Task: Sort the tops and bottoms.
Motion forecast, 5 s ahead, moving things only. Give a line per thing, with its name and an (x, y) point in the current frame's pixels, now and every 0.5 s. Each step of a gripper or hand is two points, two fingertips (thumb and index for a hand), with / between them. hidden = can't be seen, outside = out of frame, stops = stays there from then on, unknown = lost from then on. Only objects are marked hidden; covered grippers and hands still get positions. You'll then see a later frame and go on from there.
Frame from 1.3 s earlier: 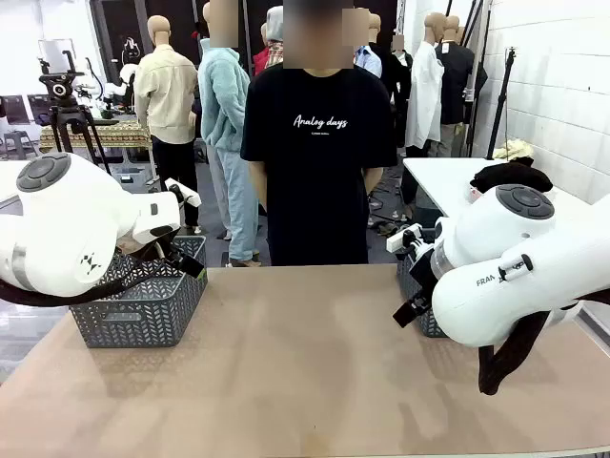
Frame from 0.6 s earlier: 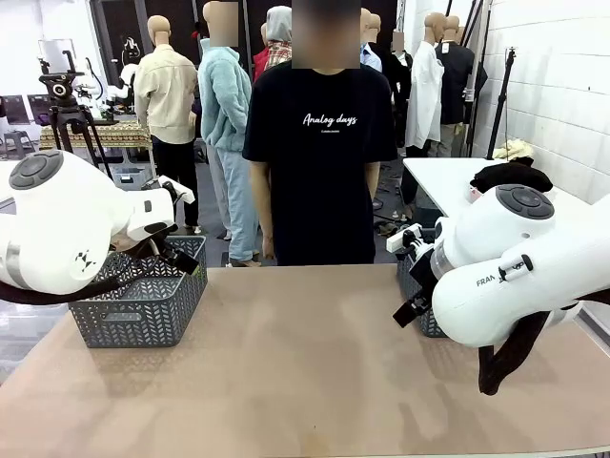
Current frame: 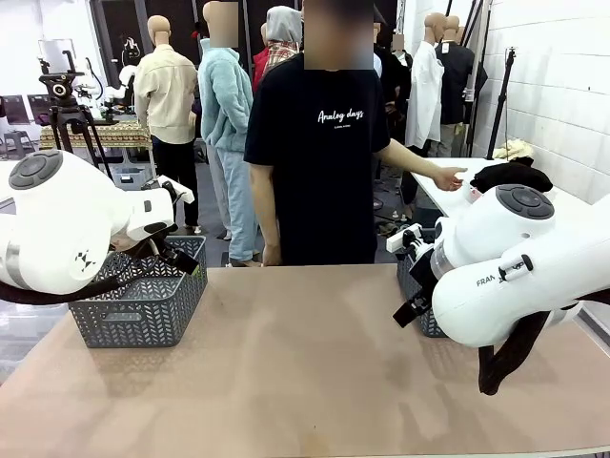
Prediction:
clear plastic bin: (509, 198) (500, 190) (491, 183) (482, 176) (403, 184) (323, 192) (305, 222) (302, 258) (295, 278) (272, 231) (297, 179)
folded grey garment: hidden hidden hidden hidden hidden (303, 201) (303, 223) (302, 250) (302, 272) stops
orange-red garment: (505, 199) (496, 192) (487, 185) (478, 178) (396, 183) (313, 188) (296, 222) (295, 264) (295, 298) stops
white garment: hidden hidden hidden (478, 171) (400, 176) (321, 182) (304, 220) (302, 265) (301, 302) stops
black garment: (511, 178) (504, 172) (498, 165) (491, 158) (411, 163) (331, 167) (316, 211) (317, 264) (318, 308) (318, 311) (317, 313)
hand on the left: (279, 266)/(273, 276) (306, 249)/(300, 260) (332, 232)/(328, 243) (358, 215)/(356, 227) (315, 190)/(315, 206) (272, 165)/(274, 185) (280, 180)/(280, 198) (301, 204)/(298, 218) (310, 213)/(304, 226) (272, 163)/(263, 180) (269, 131)/(268, 155)
hand on the right: (467, 170)/(463, 182) (461, 165)/(456, 177) (456, 160)/(449, 172) (450, 155)/(441, 167) (393, 147)/(395, 164) (335, 139)/(349, 161) (326, 169)/(338, 191) (329, 207)/(337, 228) (330, 239)/(336, 259) (328, 239)/(338, 260) (360, 211)/(360, 229)
robot's left gripper: (194, 271)/(164, 254) (194, 271)/(164, 254) (194, 271)/(164, 254) (194, 271)/(164, 254) (194, 271)/(164, 254) (188, 271)/(158, 253) (144, 263)/(112, 247) (136, 264)/(104, 247) (103, 260)/(73, 241) (70, 264)/(41, 246) (71, 265)/(42, 247)
robot's right gripper: (429, 302)/(399, 323) (429, 302)/(399, 323) (429, 302)/(399, 323) (429, 302)/(399, 323) (429, 302)/(399, 323) (452, 270)/(419, 288) (517, 217)/(479, 228) (525, 215)/(486, 226) (569, 187)/(529, 192) (582, 186)/(545, 188) (574, 195)/(538, 197)

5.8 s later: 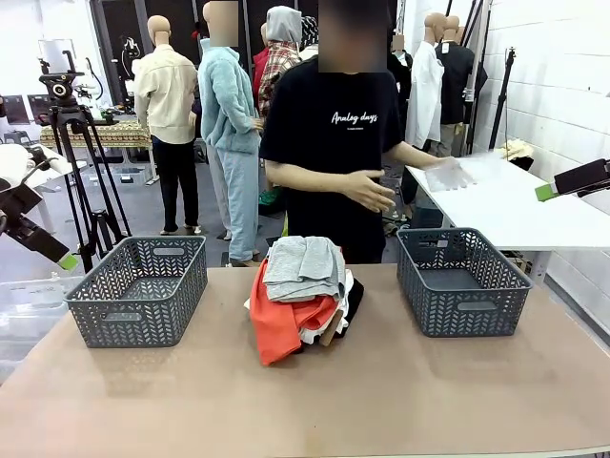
clear plastic bin: (465, 172) (489, 185) stops
hand on the left: (384, 173)/(396, 193) (307, 244)/(305, 258) (287, 249)/(284, 263) (291, 249)/(287, 263) outside outside outside outside outside outside outside
hand on the right: (455, 160)/(462, 173) (457, 179)/(457, 196) (404, 223)/(409, 234) (394, 242)/(396, 254) outside outside outside outside outside outside outside
robot's left gripper: (71, 265)/(42, 246) (71, 265)/(42, 246) (71, 265)/(42, 246) (71, 265)/(42, 246) (73, 265)/(44, 246) (160, 239)/(136, 217) (202, 234)/(178, 217) (216, 230)/(192, 212) (304, 221)/(280, 205) (303, 232)/(275, 220) (308, 233)/(279, 221)

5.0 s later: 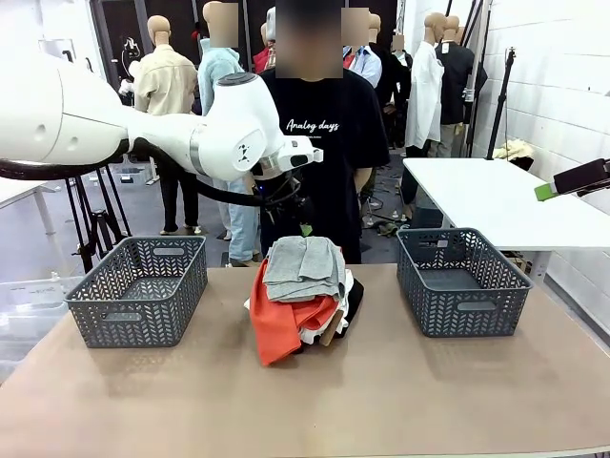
folded grey garment: (304, 269) (304, 269) (304, 269) (307, 270) (304, 271) (303, 272) (302, 268) (298, 256) (295, 207) (291, 190) (293, 192)
robot's left gripper: (308, 233)/(279, 221) (310, 256)/(279, 244) (311, 266)/(278, 255) (314, 268)/(282, 259) (305, 272)/(286, 267) (297, 268)/(293, 267) (297, 268)/(293, 267) (292, 230)/(288, 229) (288, 182)/(283, 182) (287, 162)/(282, 161) (289, 164)/(284, 163)

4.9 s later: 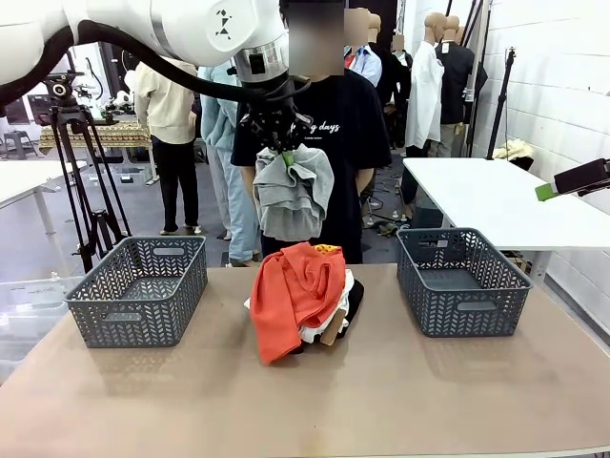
folded grey garment: (293, 192) (294, 191) (294, 191) (294, 191) (294, 191) (294, 191) (281, 186) (206, 176) (169, 187) (156, 225) (143, 263)
hand on the left: outside (256, 251)/(252, 261) (199, 190)/(193, 189) (151, 202)/(139, 223) (151, 211)/(142, 235) (158, 207)/(149, 231) (162, 202)/(152, 227) (160, 194)/(150, 215) (170, 184)/(158, 202) (192, 190)/(183, 205) (213, 197)/(209, 207)
hand on the right: outside (360, 240)/(361, 250) (363, 252)/(364, 262) (361, 251)/(363, 260) (364, 249)/(366, 259) (368, 255)/(370, 264) (370, 254)/(372, 263) (368, 255)/(370, 264) stops
robot's left gripper: (289, 164)/(284, 163) (289, 163)/(285, 163) (289, 163)/(284, 162) (289, 163)/(284, 162) (289, 163)/(284, 162) (289, 163)/(284, 162) (269, 156)/(264, 155) (196, 147)/(191, 147) (167, 158)/(162, 158) (147, 194)/(141, 194) (141, 237)/(137, 237)

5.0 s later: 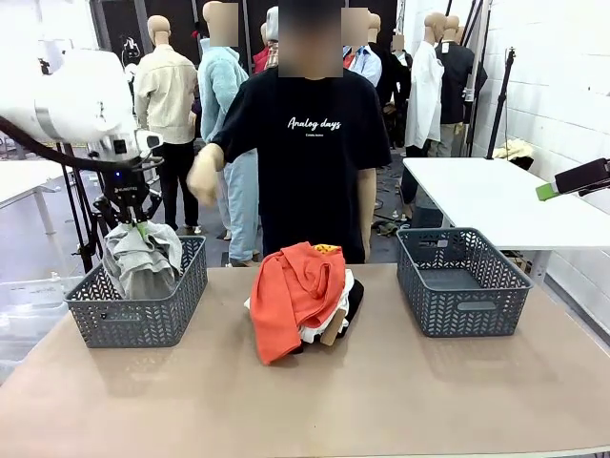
folded grey garment: (143, 263) (148, 276) (146, 285) (144, 291) stops
hand on the left: (213, 197)/(209, 207) (252, 247)/(250, 259) (261, 260)/(257, 271) (262, 263)/(256, 274) (262, 263)/(256, 274) (261, 263)/(255, 274) (261, 263)/(255, 274) (263, 263)/(257, 274) (269, 263)/(264, 273) (274, 261)/(268, 272) (274, 260)/(269, 272)
hand on the right: (364, 255)/(366, 264) (365, 255)/(367, 264) (365, 255)/(367, 264) (365, 255)/(367, 264) (364, 255)/(366, 264) (364, 255)/(366, 264) (364, 255)/(366, 264) (366, 255)/(368, 264) (375, 254)/(377, 263) (380, 252)/(381, 262) (379, 252)/(381, 261)
robot's left gripper: (141, 237)/(137, 237) (147, 256)/(143, 257) (147, 279)/(142, 280) (152, 275)/(132, 278) (159, 270)/(122, 276) (160, 269)/(120, 275) (163, 264)/(123, 270) (168, 219)/(128, 221) (124, 238)/(91, 236) (127, 240)/(95, 237) (134, 234)/(109, 227)
robot's right gripper: (578, 191)/(541, 194) (578, 191)/(541, 194) (578, 191)/(541, 194) (578, 191)/(541, 194) (578, 191)/(541, 194) (578, 191)/(541, 194) (578, 191)/(541, 194) (578, 191)/(541, 194) (578, 191)/(541, 194) (578, 191)/(541, 193) (530, 158)/(499, 166)

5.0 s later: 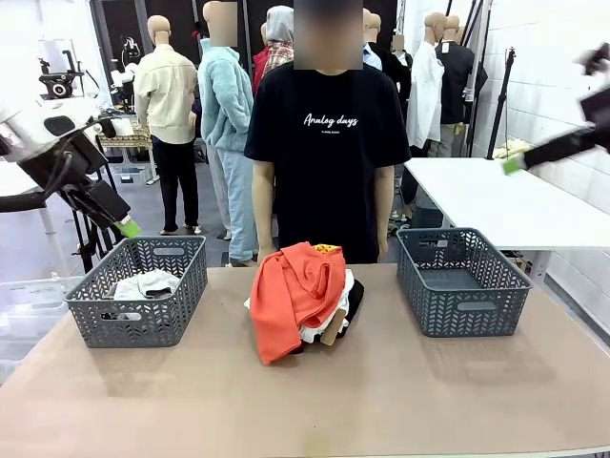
robot's left gripper: (134, 234)/(109, 227) (131, 223)/(106, 214) stops
robot's right gripper: (530, 158)/(499, 166) (380, 146)/(357, 153) (333, 202)/(312, 211) (322, 216)/(302, 225) (317, 209)/(297, 224) (319, 214)/(302, 233) (297, 241)/(280, 259) (303, 260)/(285, 277) (307, 269)/(288, 286) (308, 272)/(292, 288) (308, 282)/(300, 289)

